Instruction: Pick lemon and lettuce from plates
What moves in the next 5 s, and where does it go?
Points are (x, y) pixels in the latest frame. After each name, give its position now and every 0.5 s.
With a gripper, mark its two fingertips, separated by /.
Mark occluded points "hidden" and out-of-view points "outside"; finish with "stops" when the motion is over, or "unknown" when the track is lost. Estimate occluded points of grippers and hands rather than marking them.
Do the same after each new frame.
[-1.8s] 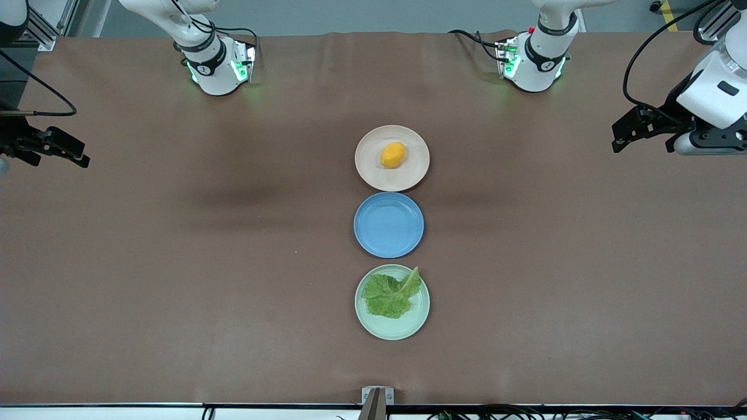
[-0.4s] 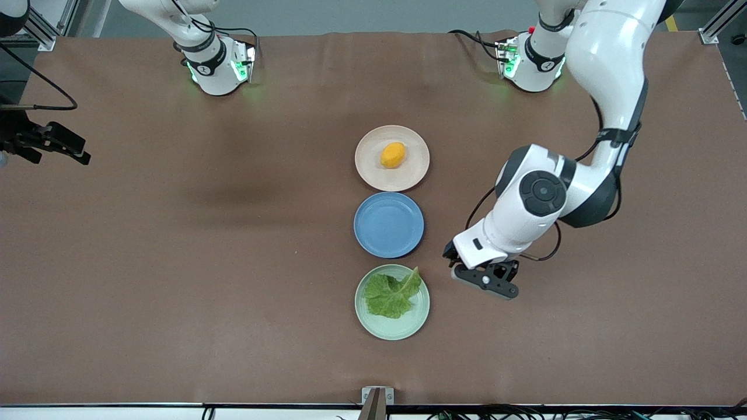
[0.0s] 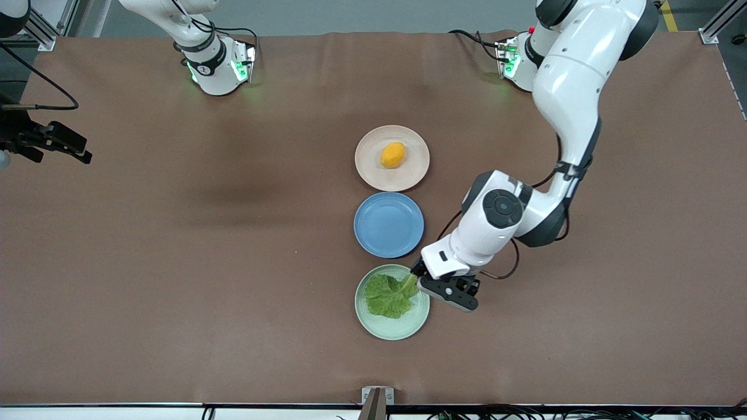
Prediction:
green lettuce leaf: (391, 294) (391, 294) (390, 295) (397, 304) (404, 313) (467, 302) (517, 284) (533, 276) stops
robot's left gripper: (418, 282)/(451, 298) (391, 280)/(412, 294) (392, 284)/(405, 294) (398, 292)/(399, 293) (410, 305)/(411, 306) (477, 284)/(478, 285) (538, 267)/(540, 268) (545, 261)/(547, 262) (537, 260)/(560, 268) (541, 255)/(579, 264) (568, 240)/(610, 243)
robot's right gripper: (43, 159)/(88, 160) (43, 159)/(89, 158) (44, 157)/(90, 156) (47, 162)/(92, 161) (63, 181)/(106, 180) (115, 172)/(153, 182) (174, 159)/(212, 170) (284, 136)/(316, 153) (359, 129)/(381, 150) (379, 138)/(399, 158) (385, 143)/(403, 160)

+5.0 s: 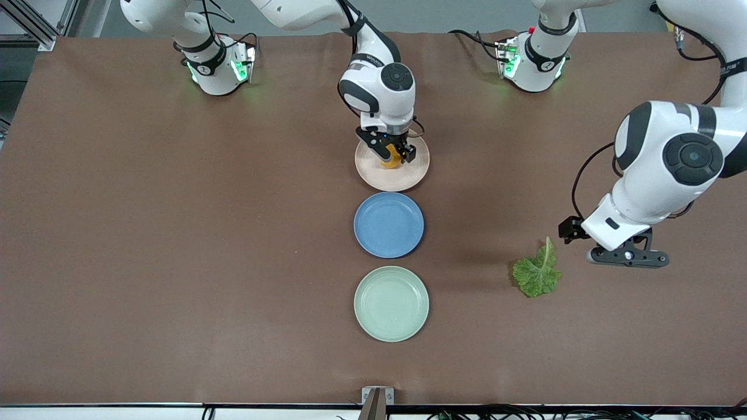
yellow lemon: (392, 155) (388, 159) (350, 194) (269, 230) (219, 239) (213, 236) stops
robot's left gripper: (567, 241)/(609, 244) (585, 220)/(630, 220) (614, 211)/(662, 208) (617, 201)/(667, 199) (620, 189)/(670, 187) (636, 158)/(690, 154) (646, 148)/(701, 143) (639, 161)/(693, 157) (631, 168)/(683, 165) (618, 167)/(669, 166) (618, 160)/(669, 158)
robot's right gripper: (385, 143)/(403, 160) (385, 151)/(398, 163) (347, 187)/(362, 198) (262, 222)/(282, 228) (209, 231)/(230, 234) (186, 229)/(205, 229) (201, 228)/(219, 228) (202, 233)/(221, 233) (186, 240)/(216, 239) (134, 235)/(171, 234) (74, 219)/(117, 220)

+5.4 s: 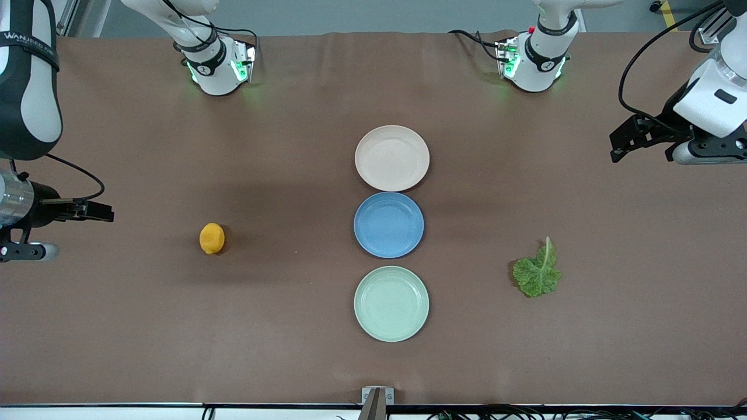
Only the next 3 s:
robot's right gripper: (67, 216)/(111, 217) (72, 209)/(116, 209) (63, 204)/(107, 202) (51, 184)/(96, 183) (44, 171)/(90, 169) (50, 174)/(97, 171) (46, 177)/(94, 173)

